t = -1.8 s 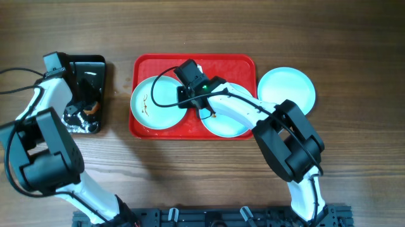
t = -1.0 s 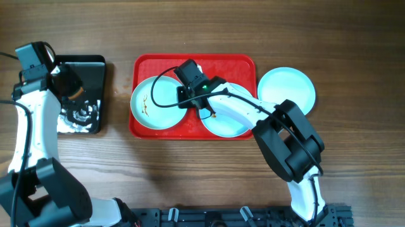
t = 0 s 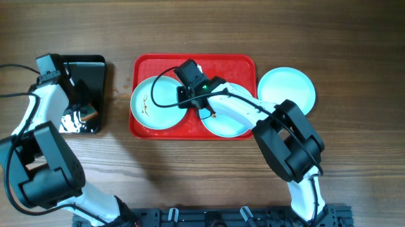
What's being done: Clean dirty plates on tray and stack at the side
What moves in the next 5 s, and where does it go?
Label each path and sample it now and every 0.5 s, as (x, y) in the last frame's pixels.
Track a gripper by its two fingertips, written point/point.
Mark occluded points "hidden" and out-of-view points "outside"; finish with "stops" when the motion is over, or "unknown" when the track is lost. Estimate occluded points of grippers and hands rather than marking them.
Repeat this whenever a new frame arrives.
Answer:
green and orange sponge: (87, 112) (87, 113) (87, 113) (80, 104) (77, 100) (98, 102) (132, 103) (167, 104) (155, 105) (157, 93) (151, 99)
light blue plate: (159, 102) (159, 102) (159, 102) (159, 102) (158, 102) (160, 101) (164, 100) stops
robot's left gripper: (81, 101)/(85, 99) (75, 106)/(87, 99) (79, 109)/(90, 102) (83, 104)/(83, 104) (83, 110)/(83, 110) (76, 86)/(76, 86) (134, 84)/(134, 84) (172, 97)/(172, 97) (145, 104)/(145, 104) (151, 85)/(151, 85) (153, 97)/(153, 97)
robot's right gripper: (186, 98)/(186, 98) (186, 98)/(186, 98) (186, 98)/(186, 98) (186, 98)/(186, 98) (185, 98)/(186, 98) (185, 97)/(185, 97) (192, 97)/(193, 97) stops

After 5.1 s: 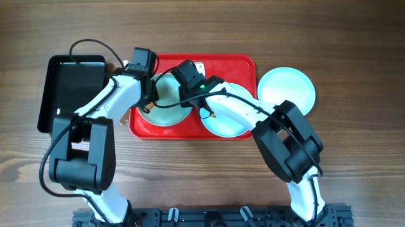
green and orange sponge: (149, 102) (144, 90) (149, 92) stops
light blue plate: (165, 100) (166, 99) (201, 58) (217, 42) (234, 49) (284, 69) (291, 84) (289, 90) (287, 93) stops
light blue plate: (228, 110) (228, 110) (228, 110) (228, 110) (228, 110) (228, 110) (228, 110) (228, 110) (228, 110) (221, 110) (205, 110)
robot's left gripper: (142, 98)/(142, 98) (137, 81)/(137, 81) (148, 87)/(148, 87) stops
robot's right gripper: (192, 95)/(193, 95) (194, 93)/(194, 93) (227, 42)/(227, 41) (229, 31)/(230, 31) (239, 55)/(239, 55) (315, 83)/(315, 83) (315, 99)/(316, 101) (261, 106)/(271, 112) (242, 116)/(253, 122) (243, 121)/(251, 125) (210, 122)/(218, 124)

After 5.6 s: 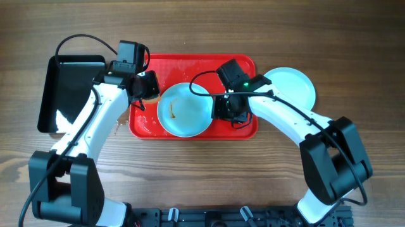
green and orange sponge: (152, 92) (152, 92) (152, 92) (152, 92) (152, 93) (152, 94) (158, 93) (175, 93) (173, 100) (163, 96) (181, 95)
robot's left gripper: (149, 87)/(149, 87) (149, 88)/(149, 88) (149, 88)/(149, 88) (149, 88)/(149, 88) (149, 88)/(149, 88) (149, 89)/(149, 89) (155, 88)/(155, 88) (172, 92)/(173, 92) (181, 100)/(181, 100) (157, 90)/(157, 90) (182, 94)/(183, 94)
robot's right gripper: (213, 115)/(226, 118) (210, 118)/(227, 121) (202, 105)/(220, 101) (204, 90)/(215, 88) (207, 96)/(211, 95) (207, 100)/(212, 100) (208, 102)/(208, 102) (211, 102)/(212, 102) stops

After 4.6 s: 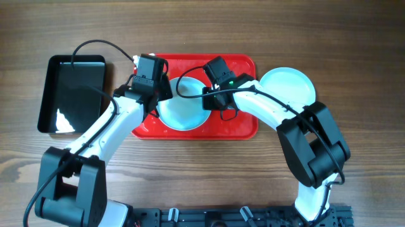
green and orange sponge: (162, 95) (180, 95) (172, 94) (170, 98) (177, 105) hidden hidden (159, 103) stops
light blue plate: (184, 103) (184, 104) (183, 105) (183, 105) (183, 105) (188, 98) (204, 77) (237, 57) (237, 60) (232, 66) (253, 78)
robot's left gripper: (160, 86)/(160, 86) (181, 95)/(181, 95) (146, 93)/(146, 93) (174, 97)/(174, 97) (163, 105)/(163, 105) (153, 90)/(153, 90) (152, 97)/(152, 97) stops
robot's right gripper: (210, 103)/(211, 103) (211, 103)/(211, 103) (210, 104)/(210, 104) (210, 104)/(210, 104) (210, 104)/(210, 104) (210, 103)/(211, 103) (226, 76)/(227, 76) (262, 55)/(262, 55) (257, 57)/(257, 57) (252, 65)/(253, 65) (269, 88)/(269, 88)

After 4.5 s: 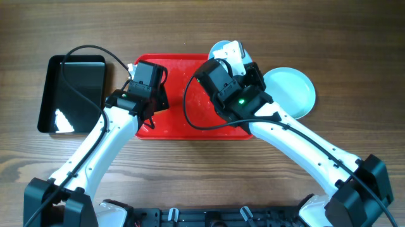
green and orange sponge: (159, 103) (160, 103) (161, 103) (161, 103) (130, 101) (99, 100) (86, 98) (84, 96) hidden hidden hidden
light blue plate: (232, 67) (255, 79) (273, 88) (286, 93) stops
robot's left gripper: (154, 97)/(154, 97) (155, 98)/(155, 98) (156, 98)/(156, 98) (156, 98)/(156, 98) (141, 86)/(141, 86) (80, 89)/(81, 89) (70, 97)/(79, 89) (89, 80)/(116, 64) (95, 88)/(122, 72) stops
robot's right gripper: (251, 66)/(251, 66) (273, 89)/(274, 89) (301, 112)/(301, 112) (300, 101)/(305, 109) (228, 84)/(252, 92) (190, 101)/(217, 103) (184, 108)/(211, 107) (186, 111)/(215, 109) (186, 115)/(215, 112) (195, 124)/(224, 117) (195, 114)/(224, 102)

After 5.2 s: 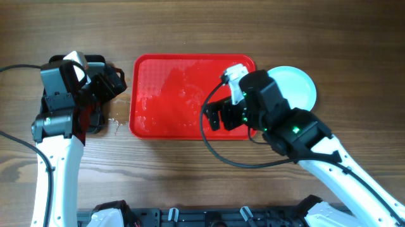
robot's left gripper: (95, 88)/(122, 73) (95, 88)/(122, 73) (96, 88)/(122, 73) (96, 88)/(122, 73) (96, 88)/(122, 73) (96, 88)/(122, 73) (96, 88)/(122, 73) (96, 88)/(122, 73) (96, 88)/(122, 73) (95, 106)/(122, 91) (112, 113)/(143, 113)
robot's right gripper: (203, 107)/(232, 95) (217, 119)/(243, 106) (232, 122)/(258, 111) (257, 129)/(282, 123) (271, 119)/(298, 112) (276, 119)/(306, 110) (278, 119)/(309, 114) (287, 116)/(320, 114) stops

